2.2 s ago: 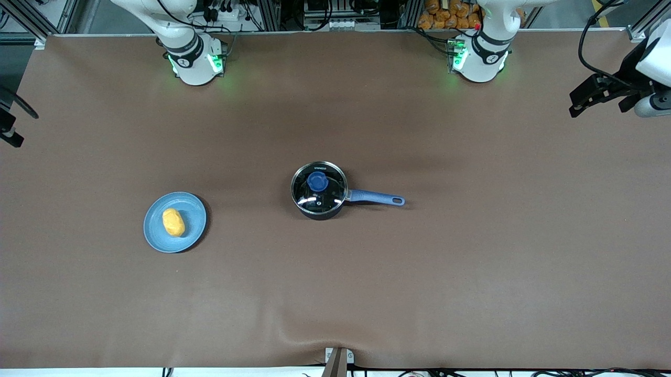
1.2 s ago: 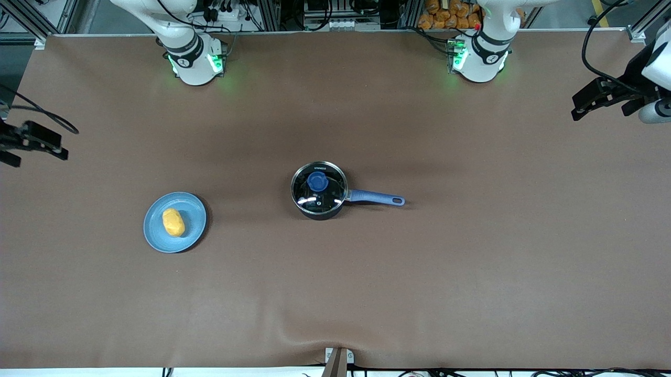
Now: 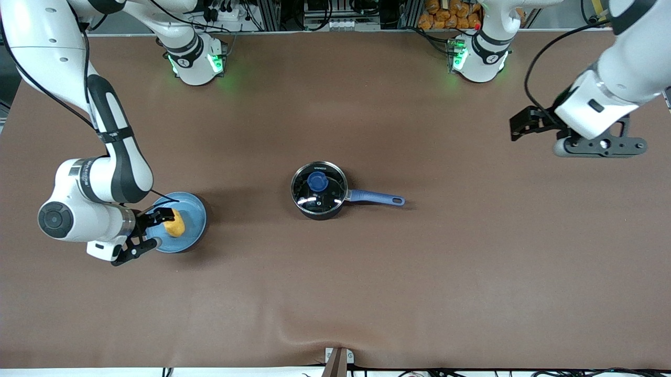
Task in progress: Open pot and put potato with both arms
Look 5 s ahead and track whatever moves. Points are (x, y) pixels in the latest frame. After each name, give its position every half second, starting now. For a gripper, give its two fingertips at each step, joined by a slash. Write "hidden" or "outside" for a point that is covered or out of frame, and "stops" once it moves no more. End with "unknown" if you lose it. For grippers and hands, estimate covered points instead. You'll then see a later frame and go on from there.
yellow potato: (173, 222) (174, 224) (175, 225) (175, 227) (164, 241) (170, 245) (198, 232) (214, 223) (221, 221) (237, 217) (272, 206)
glass lid with blue knob: (319, 187) (319, 187) (319, 187) (319, 187) (319, 187) (319, 187) (319, 187) (319, 187) (319, 186) (346, 184) (406, 191)
robot's left gripper: (514, 138)/(557, 139) (453, 139)/(493, 137) (367, 157)/(402, 153) (338, 181)/(368, 170) (309, 192)/(336, 179) (304, 192)/(330, 178) (305, 193)/(329, 177) (307, 191)/(326, 178) (310, 187)/(325, 177) (324, 174)/(341, 162) (403, 188)/(422, 177)
robot's right gripper: (144, 232)/(170, 219) (150, 228)/(175, 216) (158, 228)/(182, 216) (165, 226)/(180, 218) (155, 240)/(171, 232) (156, 249)/(174, 241) (195, 226)/(213, 220) (203, 219)/(221, 214) (213, 216)/(232, 212) (216, 214)/(234, 211) (276, 193)/(295, 189)

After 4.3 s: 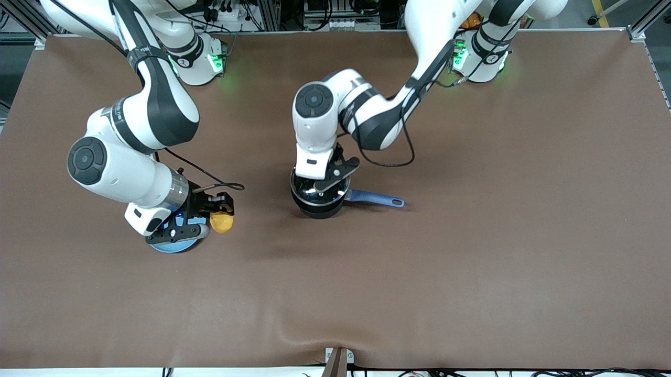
yellow potato: (221, 221) (256, 211) (292, 201) (320, 193) stops
glass lid with blue knob: (320, 181) (380, 188) (440, 195) (489, 200) (490, 198) (488, 199) (483, 203) stops
robot's left gripper: (310, 180)/(326, 169) (362, 182)/(380, 170) (449, 194)/(468, 184) (488, 204)/(507, 197) (485, 199)/(502, 194) (484, 199)/(501, 195) (480, 211)/(506, 204) (506, 199)/(541, 191) (533, 168)/(573, 158) (541, 148)/(581, 138) (543, 141)/(583, 131)
robot's right gripper: (213, 215)/(232, 212) (242, 203)/(261, 200) (299, 190)/(317, 186) (311, 188)/(327, 185) (316, 189)/(332, 187) (316, 192)/(332, 191) (311, 195)/(336, 193) (302, 191)/(331, 188) (239, 209)/(272, 211) (141, 218)/(176, 215) (68, 190)/(108, 184)

